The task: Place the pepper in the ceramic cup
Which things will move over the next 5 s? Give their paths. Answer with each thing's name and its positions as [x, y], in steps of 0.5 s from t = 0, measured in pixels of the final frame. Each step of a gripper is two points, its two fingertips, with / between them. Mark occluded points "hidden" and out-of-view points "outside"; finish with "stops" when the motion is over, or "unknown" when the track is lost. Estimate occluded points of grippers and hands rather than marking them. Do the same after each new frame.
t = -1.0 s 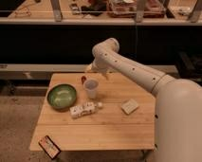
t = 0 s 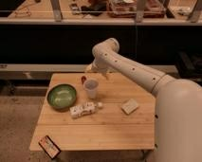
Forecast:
small red pepper: [84, 81] [84, 81] [84, 81] [84, 81] [84, 81] [84, 81] [84, 81] [84, 81] [84, 81] [86, 74] [93, 73]
robot's right gripper: [105, 78]/[86, 73] [105, 78]/[86, 73] [105, 78]/[86, 73] [103, 73]/[84, 70] [92, 67]/[74, 68] [91, 71]/[74, 74] [90, 74]/[74, 77] [91, 79]/[76, 82] [86, 81]/[81, 83] [83, 73]/[82, 73] [90, 69]/[89, 69]

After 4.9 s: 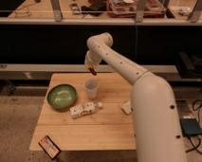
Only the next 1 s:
small red pepper: [92, 71] [95, 82] [93, 85]
robot's right gripper: [89, 67]/[88, 68] [92, 77]/[91, 78] [95, 81]/[84, 85]

